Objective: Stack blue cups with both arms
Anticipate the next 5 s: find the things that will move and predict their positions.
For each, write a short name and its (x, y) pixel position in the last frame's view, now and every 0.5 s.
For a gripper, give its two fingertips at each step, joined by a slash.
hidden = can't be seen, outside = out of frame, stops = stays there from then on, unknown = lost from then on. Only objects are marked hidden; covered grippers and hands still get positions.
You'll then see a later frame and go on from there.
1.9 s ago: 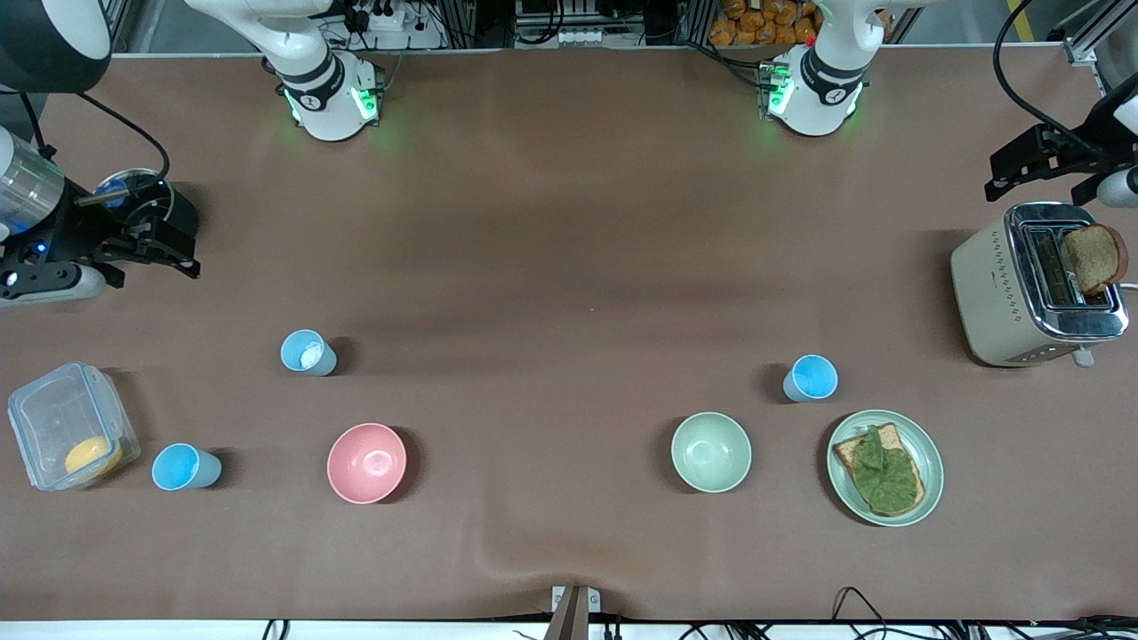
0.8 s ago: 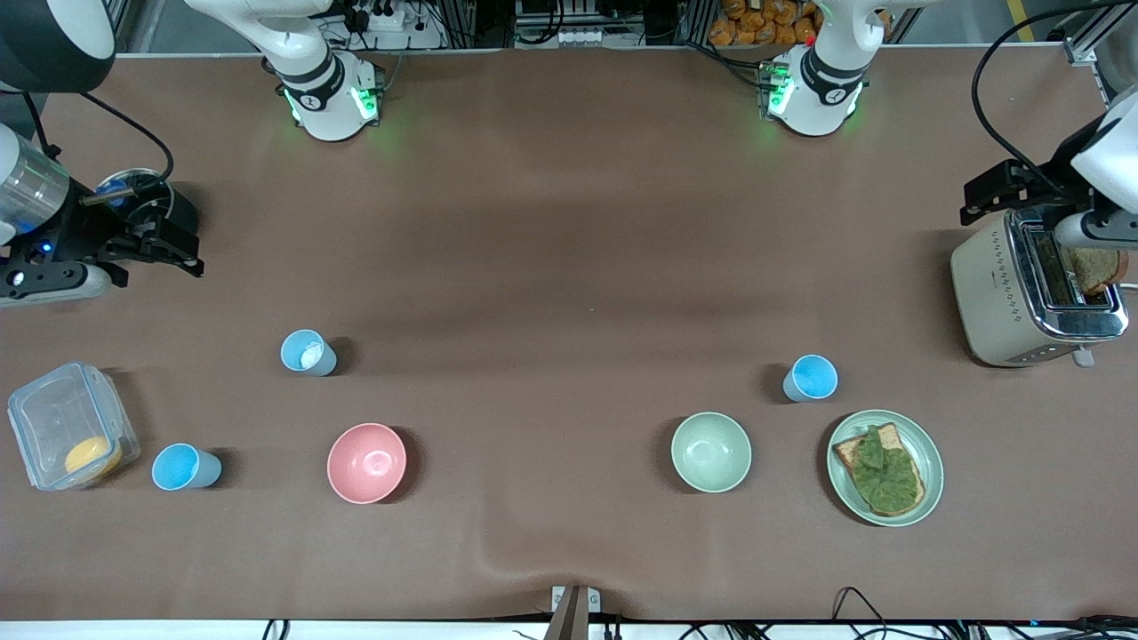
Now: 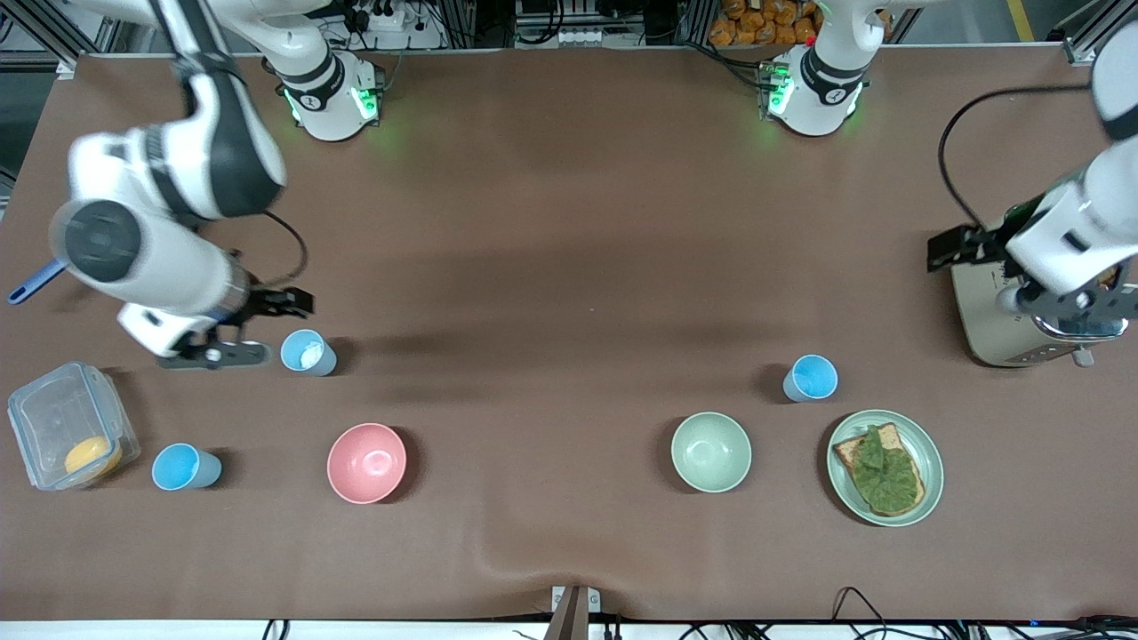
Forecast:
pale blue cup: (308, 352) (308, 352) (308, 352) hidden hidden hidden hidden hidden hidden (555, 281) (555, 281)
bright blue cup: (809, 379) (809, 379) (809, 379) (809, 379) (809, 379) (809, 379) (809, 379) (809, 384) (811, 376) (762, 343) (659, 300)
robot's left gripper: (932, 266)/(1002, 271) (883, 336)/(943, 340) (847, 363)/(901, 368) (822, 369)/(872, 374) (812, 376)/(861, 381) (803, 382)/(847, 384) (818, 384)/(827, 384) (826, 386)/(828, 386) (828, 380)/(829, 380) (784, 344)/(786, 344) (673, 301)/(675, 300)
robot's right gripper: (240, 314)/(300, 311) (286, 343)/(339, 341) (301, 351)/(350, 351) (323, 353)/(337, 353) (322, 349)/(324, 349) (415, 323)/(416, 324) (517, 294)/(518, 294) (560, 284)/(562, 284) (562, 284)/(573, 289) (506, 287)/(555, 306) (284, 327)/(347, 331)

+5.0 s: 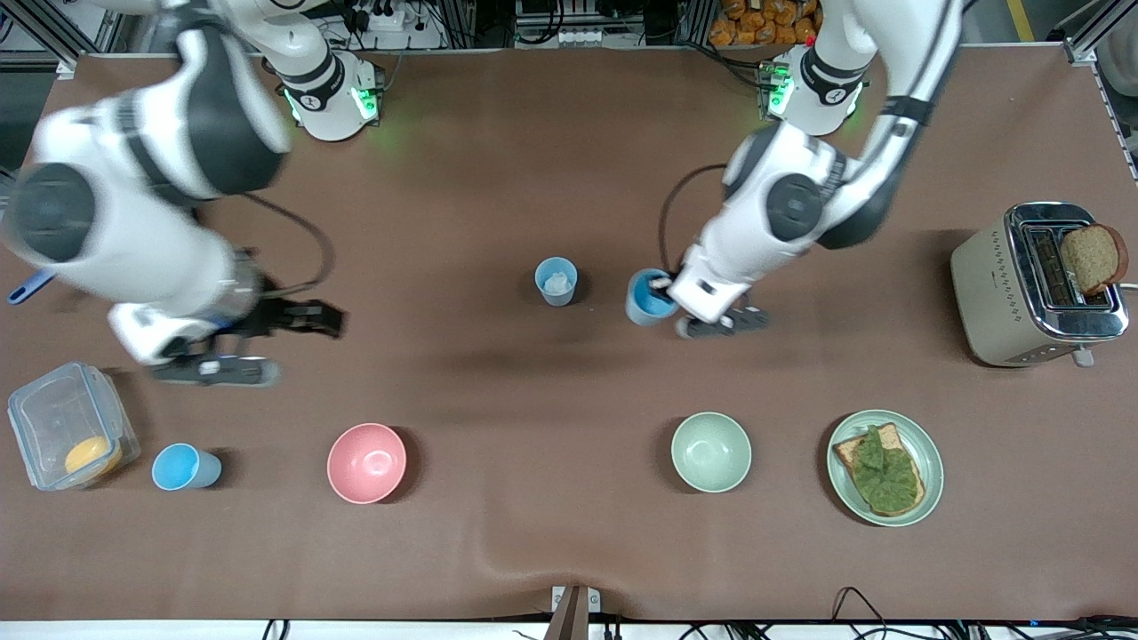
bright blue cup: (651, 297) (580, 280) (563, 273) (559, 270) stops
robot's left gripper: (665, 297)/(667, 297) (595, 275)/(597, 275) (581, 274)/(582, 274) (573, 267)/(575, 267) (562, 271)/(591, 267) (574, 305)/(625, 296) (698, 337)/(756, 324) (814, 324)/(880, 316) (931, 260)/(1006, 252) (972, 231)/(1049, 227) (971, 229)/(1048, 227)
robot's right gripper: (270, 329)/(333, 332) (177, 311)/(244, 307) (188, 298)/(254, 294) (152, 287)/(218, 283) (111, 250)/(180, 248) (132, 250)/(201, 244) (140, 248)/(211, 241) stops

